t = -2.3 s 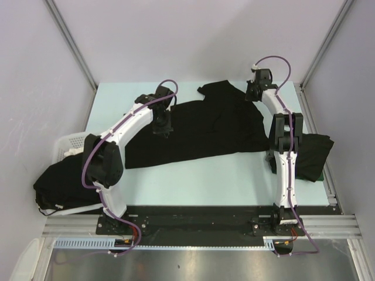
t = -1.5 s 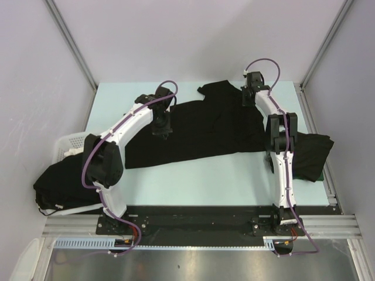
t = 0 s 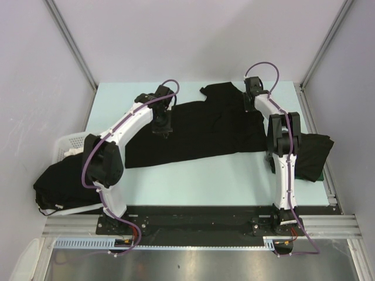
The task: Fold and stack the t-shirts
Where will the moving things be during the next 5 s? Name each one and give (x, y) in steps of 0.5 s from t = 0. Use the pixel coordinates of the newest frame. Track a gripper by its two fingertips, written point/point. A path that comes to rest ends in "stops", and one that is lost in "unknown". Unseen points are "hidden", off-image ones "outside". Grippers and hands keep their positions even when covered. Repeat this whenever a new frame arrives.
robot's left gripper: (166, 137)/(166, 137) (166, 137)/(166, 137) (168, 136)/(168, 136) (167, 138)/(170, 138) (166, 138)/(171, 138) (165, 137)/(171, 137) (164, 138)/(170, 138) (164, 138)/(170, 138) (163, 138)/(169, 138) (163, 138)/(168, 138) (165, 130)/(171, 130)
robot's right gripper: (252, 111)/(252, 111) (252, 109)/(252, 109) (253, 105)/(256, 104) (254, 114)/(258, 113) (250, 137)/(254, 137) (257, 141)/(261, 141) (263, 148)/(268, 148) (262, 143)/(268, 144) (261, 143)/(266, 143) (262, 144)/(262, 144) (262, 145)/(262, 145)

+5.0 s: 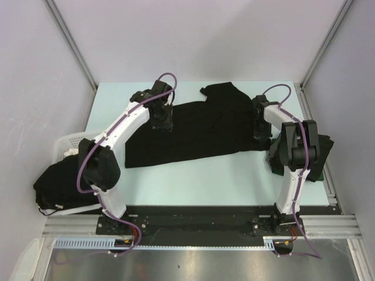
robot's left gripper: (165, 130)/(170, 130) (166, 130)/(171, 130) (166, 131)/(171, 131) (166, 131)/(171, 131) (166, 130)/(172, 130) (166, 131)/(172, 131) (166, 131)/(172, 131) (166, 131)/(172, 132) (165, 139)/(171, 139) (165, 142)/(172, 142) (167, 144)/(174, 144)
robot's right gripper: (262, 145)/(262, 145) (262, 150)/(262, 150) (262, 154)/(262, 154) (261, 157)/(261, 157) (258, 165)/(258, 165) (257, 171)/(257, 171) (258, 158)/(263, 158) (250, 103)/(257, 102) (245, 98)/(252, 98) (237, 97)/(246, 97) (239, 91)/(249, 90)

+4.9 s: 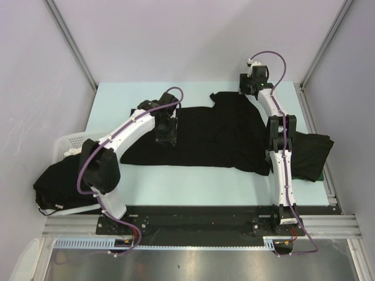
robot's left gripper: (167, 144)/(174, 144) (169, 142)/(176, 142) (170, 141)/(176, 141) (166, 125)/(172, 124) (147, 113)/(153, 111) (131, 112)/(138, 109) (125, 112)/(131, 108) (130, 114)/(136, 110) (131, 113)/(136, 109) (134, 111)/(135, 110) (135, 112)/(135, 112)
robot's right gripper: (239, 91)/(249, 91) (237, 93)/(246, 93) (240, 92)/(243, 92) (243, 93)/(243, 93) (245, 93)/(245, 93) (245, 92)/(245, 92) (245, 92)/(245, 92) (245, 92)/(245, 92) (245, 92)/(245, 92) (245, 93)/(245, 93) (247, 89)/(247, 89)

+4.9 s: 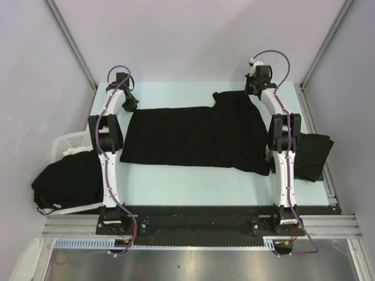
black t-shirt: (201, 135) (202, 135) (201, 136) (201, 139) (202, 141) (206, 146) (204, 148) stops
robot's left gripper: (135, 111)/(135, 111) (133, 115)/(133, 115) (131, 115)/(131, 115) (127, 113)/(127, 113) (126, 121)/(126, 121) (125, 135)/(125, 135) (125, 136)/(125, 136) (125, 137)/(125, 137) (125, 142)/(125, 142) (126, 143)/(126, 143) (124, 139)/(129, 137)
robot's right gripper: (246, 90)/(246, 90) (253, 87)/(253, 87) (256, 100)/(256, 100) (264, 104)/(264, 104) (268, 115)/(268, 115) (268, 120)/(268, 120) (264, 145)/(264, 145) (265, 147)/(265, 147) (267, 154)/(267, 154) (266, 157)/(268, 157) (263, 147)/(273, 148)

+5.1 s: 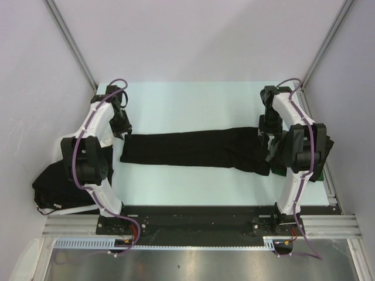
black t-shirt: (205, 149) (205, 149) (205, 149) (205, 149) (205, 149) (205, 149) (205, 149) (205, 148) (203, 144) (202, 139) (200, 136)
robot's left gripper: (123, 139)/(129, 137) (137, 132)/(141, 131) (144, 130)/(147, 129) (146, 133)/(149, 132) (152, 133)/(155, 133) (153, 134)/(157, 133) (157, 138)/(160, 137) stops
robot's right gripper: (263, 144)/(273, 145) (256, 132)/(265, 133) (256, 141)/(256, 141) (255, 145)/(255, 145) (256, 147)/(256, 147) (255, 146)/(255, 146) (255, 146)/(255, 146) (255, 145)/(255, 145) (254, 138)/(254, 138) (249, 120)/(249, 120) (245, 112)/(245, 112)

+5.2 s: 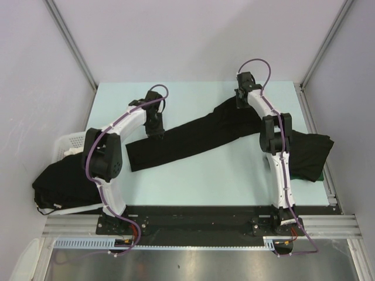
black t-shirt: (200, 134) (200, 133) (200, 132) (200, 132) (200, 132) (200, 132) (200, 132) (199, 132) (197, 132) (194, 131) (191, 131)
robot's left gripper: (158, 138)/(162, 138) (158, 137)/(162, 136) (159, 138)/(163, 137) (160, 137)/(164, 137) (161, 138)/(166, 137) (163, 137)/(168, 136) (164, 137)/(169, 136) (165, 137)/(170, 137) (165, 137)/(170, 137) (162, 137)/(167, 137) (160, 141)/(165, 141)
robot's right gripper: (242, 109)/(242, 109) (239, 107)/(241, 106) (253, 98)/(256, 98) (254, 101)/(258, 101) (254, 107)/(258, 108) (252, 108)/(257, 110) (251, 108)/(255, 110) (248, 110)/(251, 112) (246, 110)/(246, 110) (238, 102)/(238, 102) (232, 91)/(232, 91)

